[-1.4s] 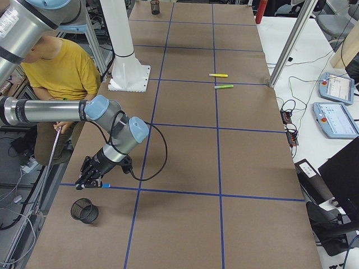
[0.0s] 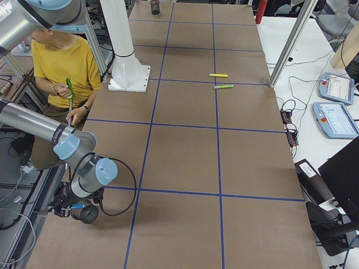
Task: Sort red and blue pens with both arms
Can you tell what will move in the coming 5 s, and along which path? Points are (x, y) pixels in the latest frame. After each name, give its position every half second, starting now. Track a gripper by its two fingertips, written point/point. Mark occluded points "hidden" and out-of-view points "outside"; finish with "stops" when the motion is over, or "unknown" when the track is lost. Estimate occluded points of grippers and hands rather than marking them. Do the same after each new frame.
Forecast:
blue pen: (72, 207) (72, 208) (72, 209) (75, 210) (79, 210) stops
robot gripper: (49, 207)/(52, 211) (49, 208)/(51, 213) (48, 209)/(50, 214) (51, 206)/(53, 217) (55, 201)/(58, 221) (72, 198)/(78, 221) (99, 196)/(109, 218) (126, 191)/(135, 212) (156, 179)/(164, 198) (171, 181)/(175, 197) (185, 183)/(187, 196)

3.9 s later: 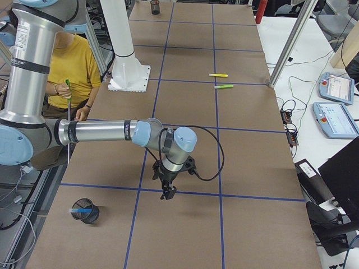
robot gripper: (154, 179)/(163, 198) (169, 181)/(174, 197) (183, 183)/(185, 196) (188, 183)/(188, 194) (181, 180)/(181, 192) (180, 180)/(179, 191) stops

